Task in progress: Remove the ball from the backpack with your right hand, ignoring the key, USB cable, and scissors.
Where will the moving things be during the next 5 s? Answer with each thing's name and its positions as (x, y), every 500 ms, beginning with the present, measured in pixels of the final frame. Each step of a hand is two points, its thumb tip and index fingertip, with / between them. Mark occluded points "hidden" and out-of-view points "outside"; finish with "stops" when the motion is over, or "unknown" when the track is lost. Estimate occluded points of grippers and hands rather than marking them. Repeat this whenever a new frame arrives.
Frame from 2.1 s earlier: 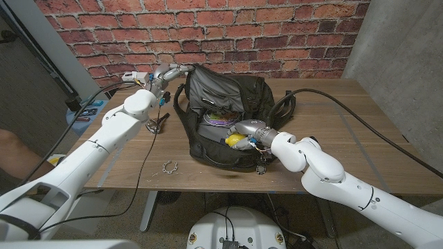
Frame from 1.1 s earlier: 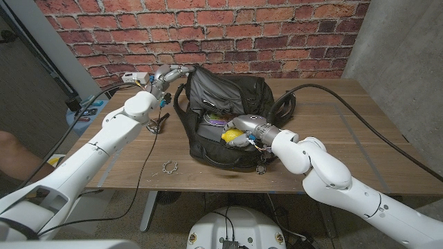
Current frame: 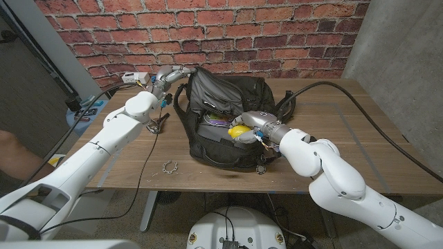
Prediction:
yellow lemon-shaped ball: (240, 132) (247, 132) (253, 131) (259, 130) (269, 129) (274, 125) (274, 122) (278, 120) (282, 116) (287, 113) (288, 110)
left robot hand: (192, 73)/(195, 69) (192, 73)/(197, 70) (193, 73)/(197, 70) (193, 73)/(197, 70) (193, 73)/(197, 71) (193, 75)/(197, 73) (192, 77)/(195, 75) (190, 79)/(194, 77) (190, 83)/(195, 81) (191, 88)/(195, 86) (191, 91)/(194, 88)
right robot hand: (235, 139)/(230, 126) (241, 140)/(237, 127) (246, 139)/(242, 127) (253, 138)/(249, 126) (262, 136)/(259, 124) (267, 132)/(264, 120) (267, 129)/(264, 117) (271, 127)/(267, 114) (276, 122)/(273, 110) (280, 119)/(278, 107) (281, 116)/(279, 104)

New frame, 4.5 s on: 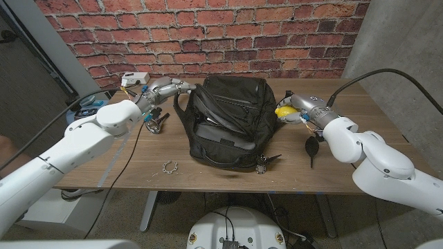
yellow lemon-shaped ball: (287, 113) (288, 110) (289, 107) (290, 106) (293, 105) (298, 102) (302, 101) (304, 100) (307, 99) (311, 98) (314, 98)
left robot hand: (191, 88)/(195, 86) (191, 91)/(194, 88) (192, 95)/(194, 90) (190, 93)/(193, 88) (188, 89)/(190, 85) (182, 85)/(185, 79) (176, 82)/(179, 75) (171, 82)/(174, 73) (166, 81)/(170, 71) (166, 80)/(168, 70) (163, 79)/(163, 68)
right robot hand: (280, 119)/(278, 107) (281, 116)/(279, 104) (282, 113)/(280, 102) (283, 111)/(281, 100) (288, 109)/(285, 98) (293, 107)/(291, 96) (295, 105)/(294, 95) (297, 104)/(296, 95) (299, 103)/(299, 94) (303, 102)/(303, 93) (306, 103)/(307, 94)

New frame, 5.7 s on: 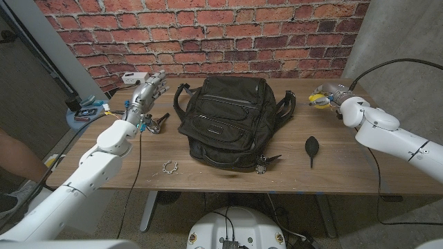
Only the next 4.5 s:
yellow lemon-shaped ball: (318, 100) (320, 103) (321, 107) (321, 110) (320, 112) (319, 113) (318, 114) stops
left robot hand: (165, 82)/(164, 71) (167, 86)/(166, 75) (167, 88)/(167, 77) (167, 89)/(166, 78) (167, 89)/(166, 78) (166, 89)/(165, 78) stops
right robot hand: (309, 104)/(312, 95) (310, 106)/(314, 97) (312, 109)/(315, 101) (312, 112)/(315, 104) (311, 113)/(314, 105) (310, 113)/(314, 106) (309, 113)/(313, 106) (308, 112)/(313, 106) (307, 111)/(312, 106) (306, 109)/(313, 102)

